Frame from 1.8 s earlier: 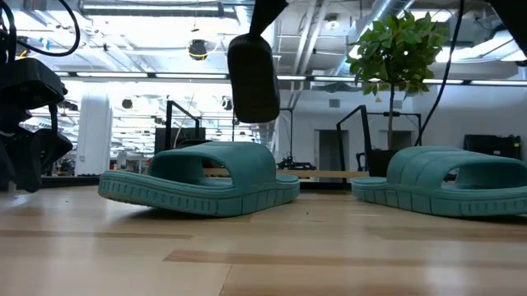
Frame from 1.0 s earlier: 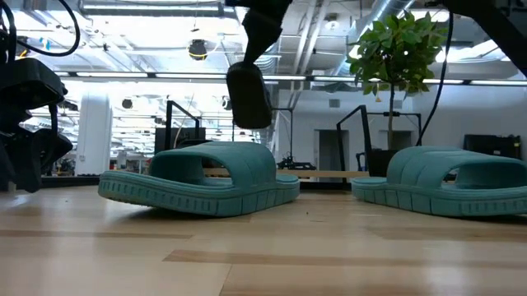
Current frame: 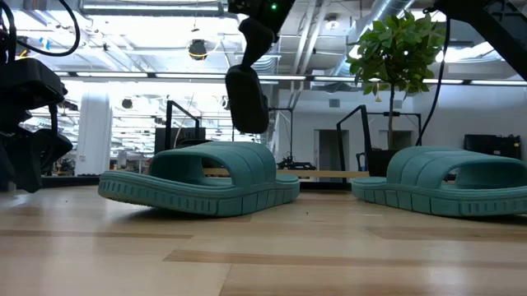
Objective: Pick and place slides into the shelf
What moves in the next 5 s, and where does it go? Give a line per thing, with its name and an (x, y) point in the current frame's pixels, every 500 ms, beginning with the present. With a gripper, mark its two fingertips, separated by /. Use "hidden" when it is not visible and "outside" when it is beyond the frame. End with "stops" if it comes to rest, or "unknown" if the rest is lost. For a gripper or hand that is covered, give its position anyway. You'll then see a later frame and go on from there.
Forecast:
black slide sandal: (247, 99) (243, 116) (238, 133) (235, 139) (235, 139) (235, 140) (237, 144) (236, 155) stops
robot's right gripper: (241, 70)/(241, 70) (235, 95)/(235, 95) (233, 120)/(233, 120) (228, 117)/(228, 117) (227, 116)/(227, 116) (228, 118)/(227, 116) (234, 121)/(234, 120) (234, 121)/(233, 120) (238, 121)/(238, 120) (252, 130)/(252, 130) (261, 134)/(261, 134)

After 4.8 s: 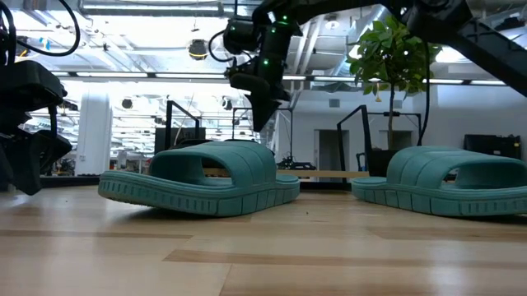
robot's right gripper: (256, 133)/(256, 133) (266, 136)/(266, 136) (267, 162)/(267, 162) (262, 160)/(262, 160) (262, 160)/(262, 160) (273, 159)/(273, 159) (264, 57)/(264, 57) outside outside (331, 11)/(331, 11) (282, 73)/(282, 73)

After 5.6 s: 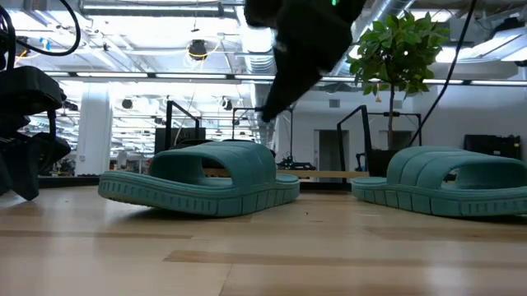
robot's right gripper: (264, 122)/(264, 122) (282, 141)/(282, 141) (279, 139)/(279, 139) (266, 133)/(266, 133) (283, 186)/(283, 186) (286, 177)/(286, 177) (274, 175)/(274, 175) (270, 164)/(270, 164) (281, 177)/(281, 177) (244, 127)/(244, 127) (273, 152)/(273, 152)

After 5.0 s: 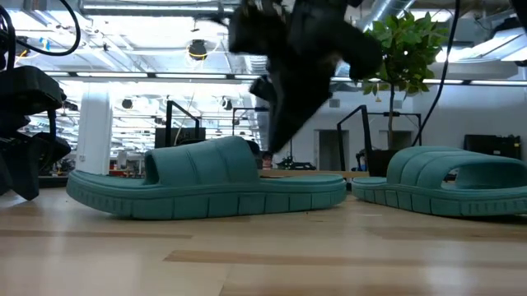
teal slide sandal: (205, 183) (192, 183) (180, 183) (166, 181) (152, 180) (153, 180) (156, 180) (167, 181) (176, 181) (180, 181) (193, 182)
robot's right gripper: (273, 152)/(273, 152) (286, 171)/(286, 171) (228, 187)/(228, 187) (163, 141)/(163, 141) (172, 147)/(172, 147) (257, 175)/(257, 175) (265, 175)/(265, 175) (243, 164)/(243, 164) (225, 163)/(225, 163) (271, 174)/(271, 174) (230, 193)/(230, 193)

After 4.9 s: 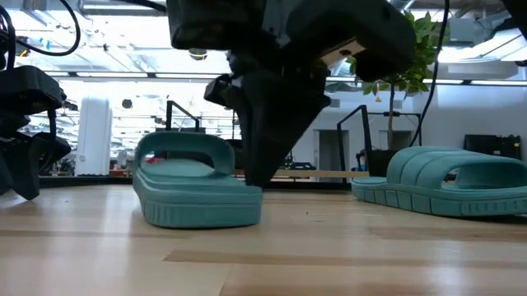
robot's right gripper: (259, 193)/(259, 193) (140, 108)/(140, 108) (63, 3)/(63, 3) outside outside (123, 76)/(125, 77) (187, 3)/(187, 3) (194, 10)/(199, 14) (185, 33)/(196, 37) (168, 57)/(179, 59) (200, 119)/(208, 110)

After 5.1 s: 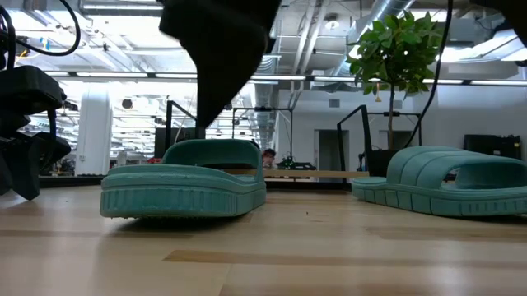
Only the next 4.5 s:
teal slide sandal: (187, 182) (187, 182) (187, 182) (187, 182) (187, 181) (191, 177) (220, 138) (260, 85) (265, 68) (270, 77)
robot's right gripper: (204, 123)/(211, 114) (206, 130)/(212, 121) (211, 136)/(216, 128) (214, 140)/(216, 132) (215, 143)/(216, 135) (213, 171)/(218, 161) (241, 163)/(241, 163) (278, 98)/(278, 98) (269, 84)/(269, 84) (273, 75)/(273, 75)

